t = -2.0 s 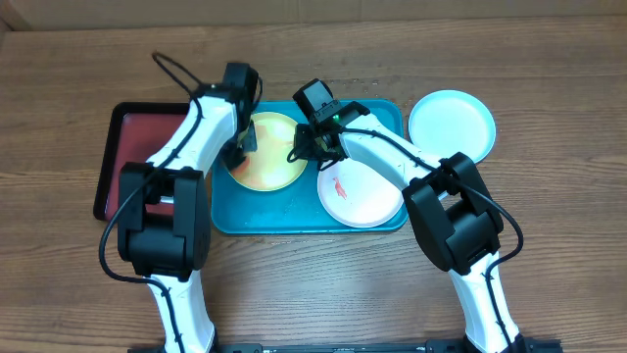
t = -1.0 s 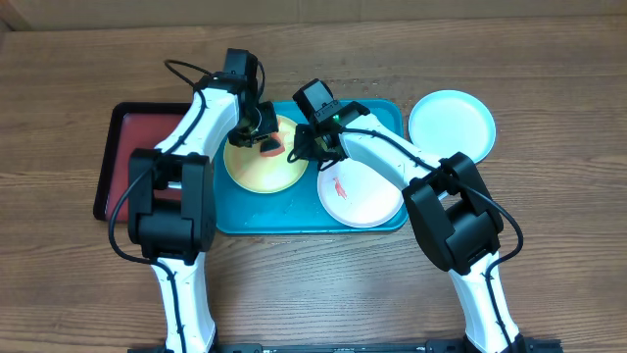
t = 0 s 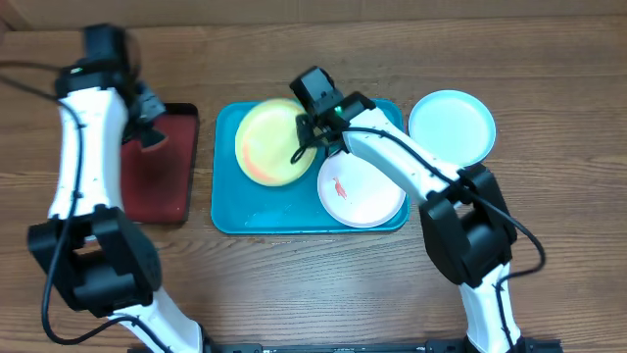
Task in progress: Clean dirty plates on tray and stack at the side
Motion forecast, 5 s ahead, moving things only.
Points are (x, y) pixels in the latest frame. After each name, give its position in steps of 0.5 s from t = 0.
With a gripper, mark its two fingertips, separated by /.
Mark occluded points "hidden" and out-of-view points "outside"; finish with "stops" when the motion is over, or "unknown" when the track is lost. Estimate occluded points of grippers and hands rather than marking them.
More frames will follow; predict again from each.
yellow plate: (276, 142) (270, 115) (266, 89) (281, 81) (334, 105) (433, 92) (456, 116) (453, 127) stops
white plate: (362, 185) (362, 185) (362, 185) (362, 185) (362, 185) (362, 185) (362, 185) (362, 185) (362, 185) (359, 185) (322, 166)
green and orange sponge: (147, 134) (152, 151) (157, 165) stops
robot's left gripper: (141, 127)/(141, 126) (152, 156)/(152, 156) (154, 160)/(154, 160) stops
robot's right gripper: (317, 129)/(317, 129) (289, 81)/(289, 81) (288, 72)/(288, 72) (293, 66)/(293, 66) (375, 79)/(375, 79) (499, 96)/(499, 96) (490, 124)/(502, 130) (424, 131)/(443, 134) (374, 162)/(398, 154) (386, 174)/(395, 171) (360, 156)/(360, 156)

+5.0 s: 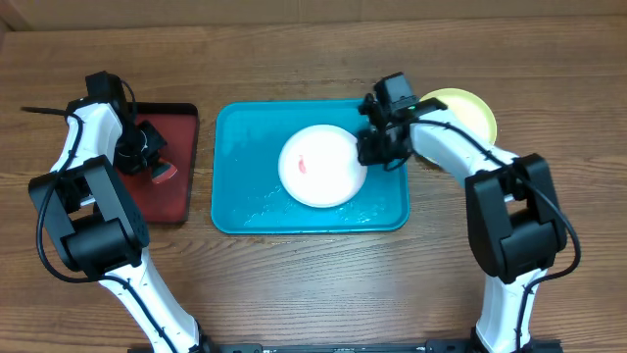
white plate: (322, 166) (310, 167) (303, 168) (299, 168) (295, 169) (294, 165) stops
green and orange sponge: (158, 167) (156, 165) (164, 159) (178, 150) (193, 140) (227, 133) (265, 127) (274, 140) (283, 152) (287, 159) (290, 162)
robot's left gripper: (154, 163)/(155, 162) (151, 161)/(152, 161) (153, 171)/(153, 170) (140, 141)/(141, 141) (183, 134)/(183, 134) (234, 128)/(234, 128) (269, 119)/(269, 119) (295, 135)/(295, 135) (291, 151)/(292, 151) (262, 150)/(262, 150) (286, 134)/(286, 134)
robot's right gripper: (360, 156)/(360, 156) (346, 157)/(348, 156) (345, 152)/(346, 152) (339, 166)/(343, 165) (337, 163)/(337, 163) (334, 153)/(342, 154) (333, 147)/(343, 145) (336, 150)/(339, 149) stops

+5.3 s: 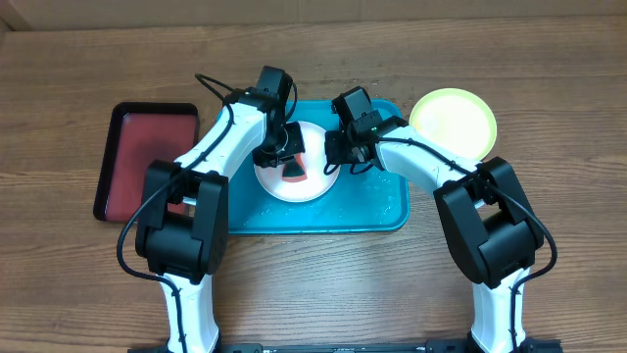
white plate: (297, 162) (297, 162) (297, 162) (298, 164) (297, 163) (296, 163) (295, 162) (296, 160) (301, 145) (303, 119) (307, 87)
green and orange sponge: (291, 164) (268, 162) (281, 151) (285, 169) (262, 156) (197, 150) (170, 161) (159, 172) stops
robot's left gripper: (289, 158)/(290, 158) (260, 162)/(260, 162) (284, 136)/(285, 136) (288, 169)/(288, 169) (252, 150)/(252, 150) (195, 140)/(196, 140) (140, 151)/(140, 151) (151, 172)/(158, 167) (102, 144)/(139, 112) stops
robot's right gripper: (336, 150)/(338, 150) (336, 151)/(338, 150) (336, 151)/(338, 150) (336, 151)/(338, 150) (335, 151)/(337, 151) (335, 151)/(337, 151) (334, 149)/(337, 149) (335, 150)/(335, 150) (344, 129)/(344, 129) (331, 101)/(331, 101) (320, 73)/(320, 73)

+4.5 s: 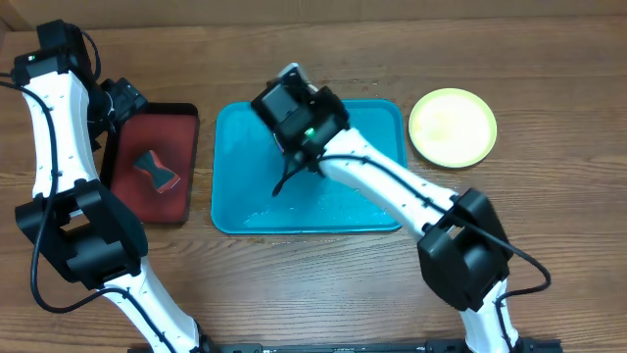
white plate: (303, 119) (307, 87) (315, 90) (393, 85) (456, 85) (453, 107) (451, 127) stops
robot's right gripper: (331, 101)/(331, 101) (320, 73)/(320, 73) (329, 81)/(329, 81) (399, 77)/(399, 77) (514, 121)/(514, 121) (491, 141)/(492, 141) (489, 147)/(490, 148) (476, 128)/(477, 128) (472, 150)/(472, 150) (474, 151)/(474, 151) (475, 159)/(475, 159)

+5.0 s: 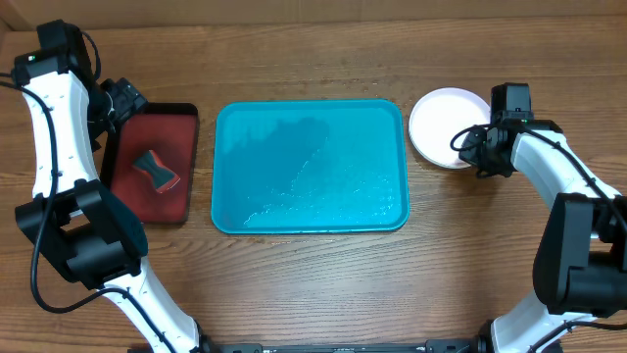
robot's right gripper: (475, 159)/(475, 159) (486, 160)/(505, 169) (440, 191)/(482, 217) (435, 178)/(474, 203) (415, 168)/(455, 178) (414, 200)/(451, 194) (417, 223)/(454, 207) (433, 210)/(476, 196) (444, 203)/(492, 194) stops

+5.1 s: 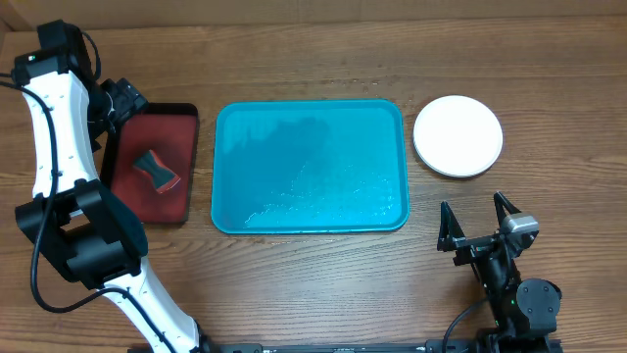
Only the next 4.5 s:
robot's left gripper: (102, 145)/(139, 113) (104, 151)/(141, 119) (98, 152)/(139, 118) (122, 113)/(176, 87) (131, 109)/(192, 95) (145, 176)/(202, 165) (152, 186)/(208, 181) (148, 199)/(203, 193) (159, 211)/(211, 204) (161, 210)/(214, 205)

